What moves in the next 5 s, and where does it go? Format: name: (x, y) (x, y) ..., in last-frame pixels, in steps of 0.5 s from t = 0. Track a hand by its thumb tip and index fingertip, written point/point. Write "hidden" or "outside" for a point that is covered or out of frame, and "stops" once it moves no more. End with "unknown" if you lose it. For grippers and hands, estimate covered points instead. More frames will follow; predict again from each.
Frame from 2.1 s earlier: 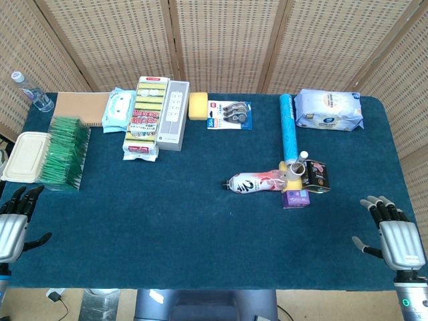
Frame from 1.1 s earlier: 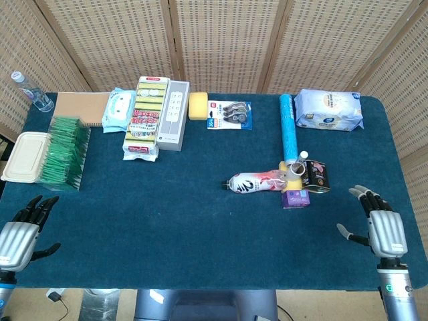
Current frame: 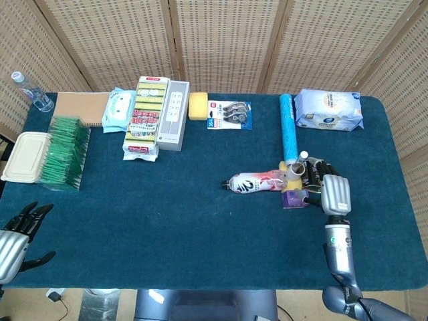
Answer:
right robot hand: (296, 190)/(307, 159) (292, 179)/(302, 150) (286, 175)/(296, 151) (286, 173)/(295, 150) (293, 171)/(300, 149) (294, 172)/(300, 152) (294, 172)/(299, 154) (293, 172)/(298, 157) (292, 173)/(298, 157) (290, 173)/(298, 160) (291, 171)/(299, 161)

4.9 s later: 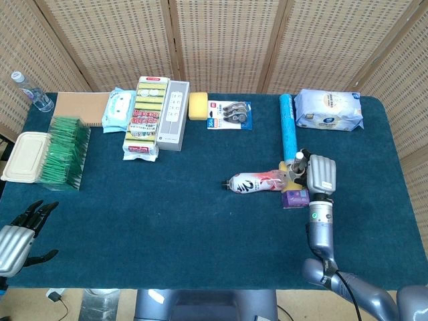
clear test tube with white cap: (295, 167) (296, 169) (294, 168) (295, 167) (297, 166) (301, 165) (308, 166) (308, 168) (295, 194) (294, 207) (297, 205)
right robot hand: (290, 171)/(299, 161) (292, 171)/(297, 162) (290, 169)/(296, 161) (291, 168)/(297, 159) (294, 167)/(300, 158) (299, 167)/(304, 157) (303, 169)/(307, 159) (301, 169)/(309, 161) (294, 187)/(289, 194) (294, 200)/(286, 211) (297, 200)/(289, 209)

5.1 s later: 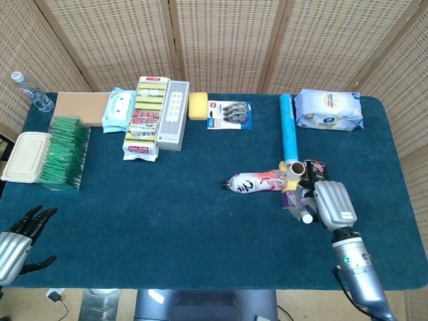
clear test tube with white cap: (298, 205) (306, 203) (301, 207) (292, 215) (288, 207) (285, 186) (293, 169) (298, 166) (296, 168) stops
right robot hand: (298, 200)/(290, 208) (306, 197)/(298, 205) (300, 202)/(293, 210) (290, 211)/(284, 218) (286, 203)/(280, 209) (284, 184)/(277, 188) (289, 175)/(292, 164) stops

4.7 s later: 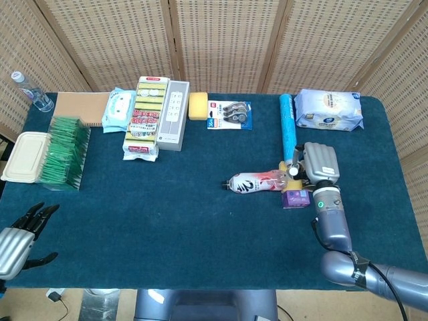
clear test tube with white cap: (294, 168) (295, 169) (295, 165) (294, 162) (296, 160) (298, 159) (298, 161) stops
right robot hand: (291, 173)/(294, 163) (292, 174)/(295, 163) (290, 171)/(293, 159) (288, 167)/(293, 156) (290, 163)/(294, 151) (293, 161)/(296, 147) (293, 161)/(296, 145) (292, 163)/(295, 144) (295, 165)/(297, 141) (307, 169)/(308, 140) (317, 185)/(319, 155)

